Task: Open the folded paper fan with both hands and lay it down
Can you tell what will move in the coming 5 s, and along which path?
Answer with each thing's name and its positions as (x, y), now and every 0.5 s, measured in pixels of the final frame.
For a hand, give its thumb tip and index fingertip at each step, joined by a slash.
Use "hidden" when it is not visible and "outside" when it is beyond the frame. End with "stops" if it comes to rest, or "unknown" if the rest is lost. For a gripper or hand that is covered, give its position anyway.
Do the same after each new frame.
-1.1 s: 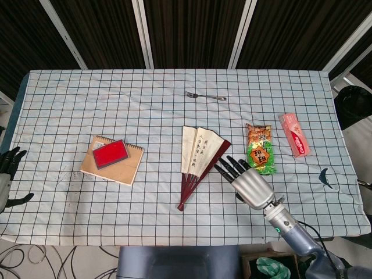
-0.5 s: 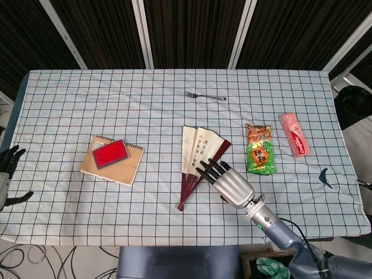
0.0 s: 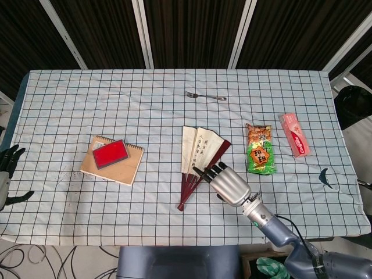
paper folding fan: (201, 159) (201, 159) (201, 160) (203, 161) (203, 163) (196, 162) (184, 157) (167, 147) (152, 138) (144, 138) (144, 140)
left robot hand: (34, 192)/(25, 149) (34, 191)/(24, 149) (34, 191)/(24, 148) (34, 189)/(22, 147) (34, 190)/(23, 147) (38, 188)/(26, 145) (44, 182)/(34, 137) (81, 163)/(81, 125) (113, 161)/(115, 133) (133, 160)/(131, 139) (141, 159)/(134, 142)
right robot hand: (217, 195)/(193, 167) (208, 191)/(193, 176) (200, 189)/(188, 177) (199, 187)/(191, 178) (197, 185)/(190, 177) (190, 174)/(185, 167) (182, 153)/(178, 146) (172, 132)/(169, 125) (161, 119)/(159, 113) (153, 120)/(152, 113) (152, 122)/(151, 115)

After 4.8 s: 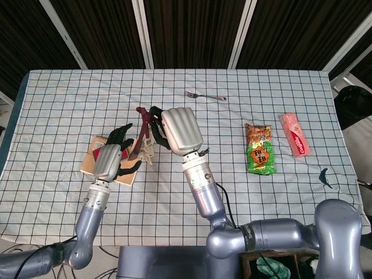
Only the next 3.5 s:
paper folding fan: (144, 139) (144, 140) (147, 136) (164, 130) (183, 123) (176, 138) (167, 152) (164, 158)
left robot hand: (141, 162)/(134, 141) (138, 156)/(133, 142) (125, 147)/(123, 137) (113, 133)/(114, 126) (115, 129)/(118, 125) (114, 132)/(119, 127) (111, 143)/(118, 135) (97, 161)/(99, 135)
right robot hand: (152, 121)/(151, 114) (154, 122)/(152, 115) (170, 119)/(167, 112) (204, 115)/(201, 108) (221, 115)/(219, 108) (236, 120)/(235, 112) (240, 129)/(239, 121) (240, 137)/(239, 114)

